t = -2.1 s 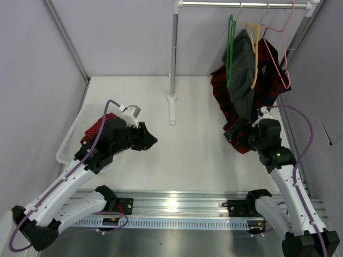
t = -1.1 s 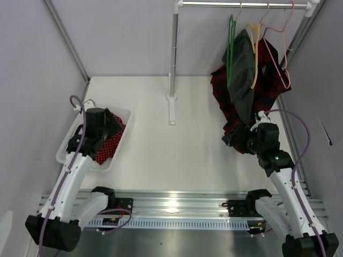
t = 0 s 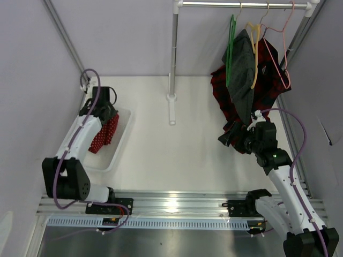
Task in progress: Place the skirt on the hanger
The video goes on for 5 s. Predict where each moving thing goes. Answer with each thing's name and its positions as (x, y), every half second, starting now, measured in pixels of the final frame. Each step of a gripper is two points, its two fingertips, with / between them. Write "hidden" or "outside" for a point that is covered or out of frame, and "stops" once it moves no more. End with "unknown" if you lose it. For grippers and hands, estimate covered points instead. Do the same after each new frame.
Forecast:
red polka-dot skirt: (100, 130) (121, 102) (160, 134) (169, 139) (169, 139) (168, 139) (166, 140) (165, 140) (165, 136) (170, 132) (177, 129)
robot's left gripper: (110, 114)/(110, 114) (113, 65)/(113, 65) (162, 116)/(162, 116) (157, 131)/(169, 130) (138, 136)/(147, 133) (130, 141)/(137, 137) (122, 138)/(130, 133) (140, 132)/(146, 130) (163, 141)/(171, 142) (177, 144)/(185, 148) (180, 148)/(189, 152)
robot's right gripper: (219, 138)/(234, 143) (215, 138)/(230, 142) (210, 139)/(225, 142) (186, 156)/(203, 154) (163, 145)/(179, 140) (152, 143)/(168, 136) (163, 141)/(169, 138) (172, 129)/(172, 129) (181, 114)/(181, 114) (180, 108)/(180, 108) (179, 105)/(179, 105)

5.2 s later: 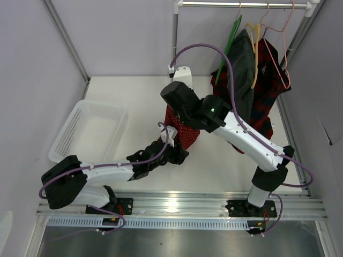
red polka-dot skirt: (180, 127) (180, 125) (180, 123) (181, 122) (181, 120) (180, 83) (181, 114) (181, 134) stops
robot's left gripper: (180, 149)/(188, 152) (178, 146)/(178, 146) (150, 58)/(150, 58) (147, 133)/(147, 133) (150, 121)/(150, 121) (145, 58)/(145, 58) (155, 150)/(155, 150) (149, 158)/(158, 158) (147, 150)/(157, 151) (147, 146)/(156, 147) (145, 145)/(155, 147)
robot's right gripper: (180, 103)/(180, 103) (195, 88)/(195, 88) (217, 72)/(217, 72) (216, 116)/(216, 116) (214, 113)/(214, 113) (218, 54)/(218, 54) (216, 141)/(216, 141) (213, 155)/(225, 158) (215, 95)/(232, 100) (210, 32)/(230, 38) (223, 39)/(235, 42)

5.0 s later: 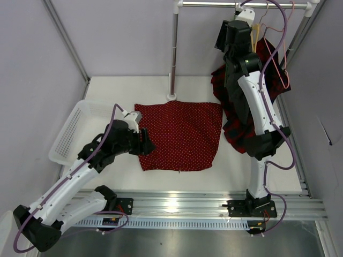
green hanger: (229, 46) (230, 47) (233, 47) (231, 52) (223, 87) (182, 157) (177, 169) (177, 170) (177, 170) (177, 170) (179, 165)
robot's left gripper: (145, 145)/(155, 147) (145, 146)/(155, 148) (145, 147)/(154, 148) (146, 147)/(155, 149) (148, 146)/(156, 147) (143, 149)/(151, 150) (143, 163)/(151, 162) (140, 170)/(149, 168) (141, 169)/(149, 167) (144, 167)/(144, 167) (146, 159)/(146, 159)
robot's right gripper: (223, 38)/(235, 41) (232, 37)/(232, 37) (237, 35)/(237, 35) (234, 37)/(234, 37) (235, 63)/(235, 63) (183, 148)/(183, 148) (174, 163)/(174, 163) (175, 165)/(175, 165) (176, 165)/(176, 165) (178, 165)/(178, 165) (179, 161)/(179, 161)

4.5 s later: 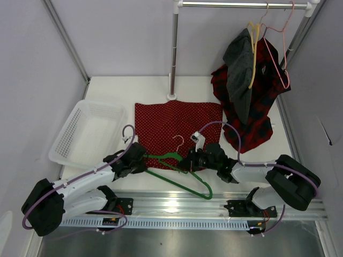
red polka-dot skirt: (178, 134) (178, 134) (178, 134) (178, 134) (178, 134) (178, 134) (178, 134) (178, 134) (180, 137) (182, 144) (182, 149)
green hanger: (177, 170) (179, 164) (182, 162) (183, 162) (184, 161) (184, 160) stops
robot's left gripper: (144, 167)/(144, 167) (146, 159)/(146, 159) (139, 158)/(139, 158) (151, 158)/(160, 158) (177, 165)/(185, 169) (192, 165)/(200, 171) (193, 166)/(200, 173) (195, 167)/(195, 167) (193, 171)/(193, 171) (187, 186)/(187, 186) (180, 196)/(182, 199)
robot's right gripper: (178, 165)/(178, 165) (180, 160)/(180, 160) (187, 157)/(187, 157) (188, 157)/(188, 157) (189, 155)/(189, 155) (190, 156)/(190, 156) stops

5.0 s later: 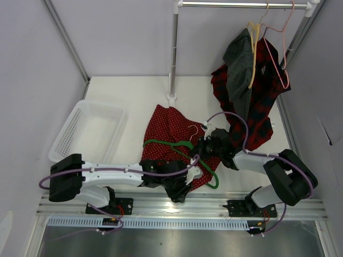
red polka-dot skirt: (182, 150) (182, 150) (182, 150) (182, 150) (180, 154) (178, 156) (179, 156) (179, 154) (178, 153) (172, 145) (171, 144)
green hanger: (184, 158) (182, 157) (182, 157) (182, 157) (181, 157) (180, 157) (181, 157) (185, 156) (188, 154) (180, 146) (179, 145)
robot's left gripper: (180, 195)/(183, 201) (184, 173)/(191, 179) (185, 173)/(190, 176) (191, 180)/(191, 180) (189, 199)/(189, 199) (178, 196)/(182, 199) (151, 168)/(151, 168) (138, 158)/(138, 158) (135, 159)/(135, 159) (155, 162)/(160, 162) (182, 179)/(190, 184)
robot's right gripper: (190, 153)/(190, 153) (188, 153)/(188, 153) (188, 153)/(188, 153) (187, 153)/(187, 153) (187, 151)/(187, 151) (185, 153)/(185, 153) (187, 155)/(187, 155) (191, 151)/(191, 151) (194, 151)/(194, 151) (185, 143)/(185, 143) (184, 143)/(184, 143)

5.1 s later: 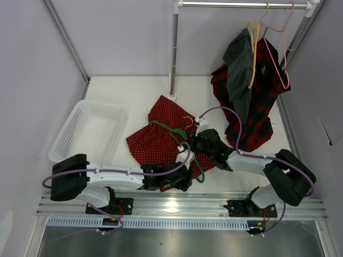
red polka-dot skirt: (171, 144) (171, 144) (171, 144) (171, 147) (175, 154) (182, 158) (188, 156) (188, 149) (190, 127) (213, 101) (219, 72)
green hanger: (179, 145) (179, 145) (179, 145) (179, 145) (181, 149) (190, 149) (191, 143) (190, 135) (194, 111) (220, 83) (229, 54)
robot's left gripper: (183, 178)/(191, 183) (184, 174)/(190, 178) (189, 179)/(189, 179) (187, 188)/(187, 188) (188, 200)/(188, 200) (183, 174)/(191, 179) (155, 146)/(163, 148) (155, 148)/(161, 148) (169, 138)/(176, 138) (167, 131)/(173, 132) (166, 136)/(171, 138)
robot's right gripper: (184, 143)/(184, 143) (184, 144)/(184, 144) (184, 144)/(184, 144) (184, 144)/(184, 144) (184, 149)/(184, 149) (192, 149)/(192, 149) (191, 138)/(191, 138) (191, 135)/(191, 135) (194, 107)/(194, 107) (221, 79)/(221, 79) (229, 46)/(229, 46)

